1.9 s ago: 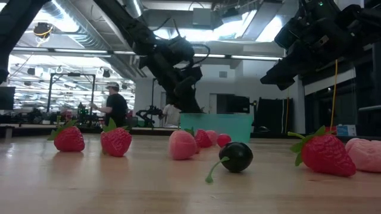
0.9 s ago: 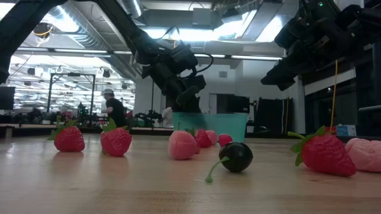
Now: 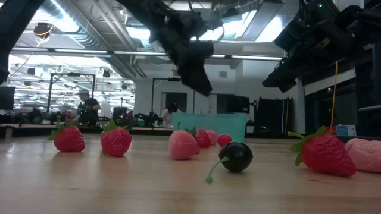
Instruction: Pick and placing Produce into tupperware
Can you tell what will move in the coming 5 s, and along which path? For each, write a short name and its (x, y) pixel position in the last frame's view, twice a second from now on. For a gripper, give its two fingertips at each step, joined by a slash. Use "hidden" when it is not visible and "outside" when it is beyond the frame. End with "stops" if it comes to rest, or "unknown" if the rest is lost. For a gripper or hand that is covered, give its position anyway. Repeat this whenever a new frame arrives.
robot's left gripper: (209, 93)/(211, 88) (192, 54)/(190, 45) (159, 42)/(152, 31) (142, 41)/(129, 29) (141, 39)/(128, 29) (133, 47)/(119, 36) (125, 53)/(110, 43) (125, 56)/(109, 46) (124, 57)/(109, 47) (124, 61)/(108, 51) (124, 61)/(108, 52)
robot's right gripper: (269, 78)/(263, 84) (269, 81)/(263, 88) (266, 66)/(259, 73) (264, 47)/(256, 56) (270, 43)/(263, 53) (283, 64)/(276, 71) (287, 96)/(282, 100) (306, 93)/(300, 98) (313, 114)/(307, 116) (316, 134)/(309, 133) (318, 143)/(311, 140)

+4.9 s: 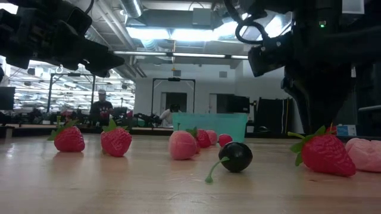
red toy cherry: hidden (304, 146) (299, 147) (295, 147) (291, 136) (268, 94) (266, 61) (271, 55) (278, 49) (282, 48) (276, 57)
robot's right gripper: (319, 140)/(311, 138) (313, 159)/(306, 154) (303, 158)/(298, 153) (296, 156)/(293, 153) (294, 151)/(291, 149) (267, 98)/(266, 99) (262, 67)/(262, 68) (265, 52)/(264, 57) (274, 39)/(270, 46) (279, 40)/(275, 47) (272, 56)/(274, 59)

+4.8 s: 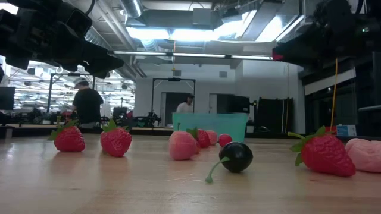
red toy cherry: (279, 53) (272, 61) (248, 78) (228, 88) (219, 97) hidden hidden hidden hidden hidden hidden
robot's right gripper: (272, 51)/(272, 56) (264, 61)/(266, 64) (241, 78)/(243, 81) (221, 89)/(224, 91) (214, 103)/(216, 106) (213, 121)/(215, 122) (213, 123)/(215, 123) (214, 125)/(216, 126) (214, 126)/(216, 127) (214, 126)/(216, 127) (210, 125)/(215, 126)

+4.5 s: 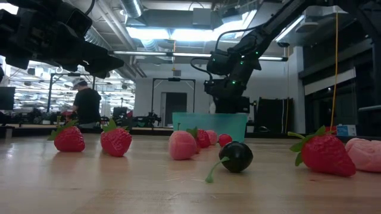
robot's left gripper: (123, 63)/(107, 54) (123, 63)/(107, 54) (123, 64)/(108, 54) (124, 63)/(110, 54) (127, 49)/(113, 39) (125, 49)/(110, 35) (131, 44)/(117, 31) (135, 38)/(111, 19) (131, 54)/(111, 34) (112, 92)/(98, 79) (96, 90)/(76, 79)
robot's right gripper: (214, 126)/(216, 127) (210, 125)/(215, 126) (212, 103)/(215, 105) (229, 76)/(229, 81) (261, 47)/(255, 56) (283, 50)/(275, 59) (293, 41)/(282, 53) (303, 27)/(288, 40) (302, 24)/(288, 39) (302, 24)/(288, 39) (300, 29)/(286, 43)

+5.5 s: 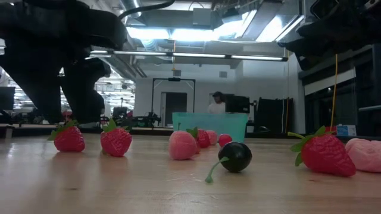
red toy strawberry: (68, 138) (68, 139) (67, 139) (65, 139) (65, 140) (70, 117) (82, 76) (90, 61) (99, 45) (111, 45) (120, 51)
robot's left gripper: (83, 121)/(58, 122) (79, 135)/(53, 140) (84, 136)/(63, 142) (72, 154)/(50, 162) (69, 156)/(54, 161) (82, 124)/(69, 125) (90, 77)/(80, 75) (100, 78)/(92, 75) (113, 52)/(104, 44) (123, 49)/(118, 42) (131, 56)/(131, 52)
robot's right gripper: (300, 32)/(286, 45) (300, 33)/(287, 46) (300, 33)/(287, 46) (300, 33)/(287, 46) (300, 33)/(287, 46) (300, 34)/(287, 47) (301, 37)/(287, 50) (300, 42)/(287, 54) stops

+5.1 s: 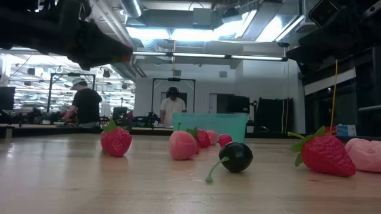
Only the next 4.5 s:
red toy strawberry: (122, 53) (139, 56) (166, 66) (189, 80) (198, 92) (207, 103) hidden hidden hidden hidden
robot's left gripper: (131, 57)/(132, 53) (148, 55)/(149, 51) (173, 71)/(176, 68) (199, 85)/(203, 83) (204, 89)/(208, 87) (209, 106)/(213, 105) (211, 114)/(215, 112) (212, 114)/(218, 111) (212, 88)/(216, 84) (208, 55)/(209, 47)
robot's right gripper: (300, 42)/(287, 54) (296, 44)/(284, 55) (296, 44)/(284, 55) (297, 47)/(285, 58) stops

